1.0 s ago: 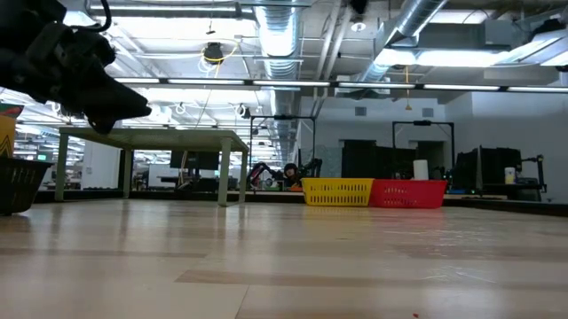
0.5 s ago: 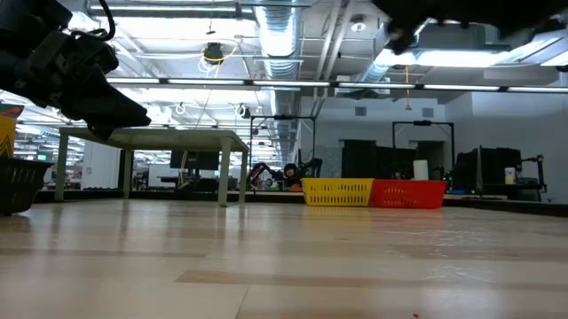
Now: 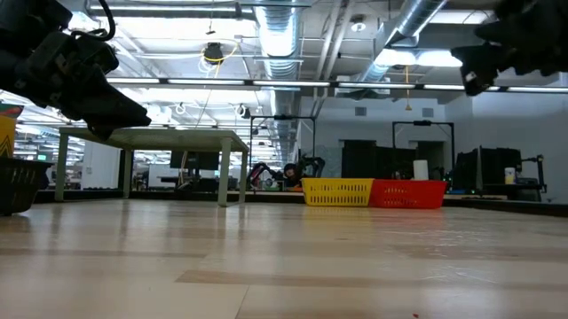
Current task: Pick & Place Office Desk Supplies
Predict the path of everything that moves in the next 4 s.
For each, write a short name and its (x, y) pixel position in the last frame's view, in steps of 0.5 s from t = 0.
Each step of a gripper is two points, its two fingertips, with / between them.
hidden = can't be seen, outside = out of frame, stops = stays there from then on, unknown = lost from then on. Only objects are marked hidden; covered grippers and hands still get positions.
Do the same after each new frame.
robot's right gripper: (475, 32)/(452, 51) (480, 64)/(460, 81) (477, 72)/(458, 89) stops

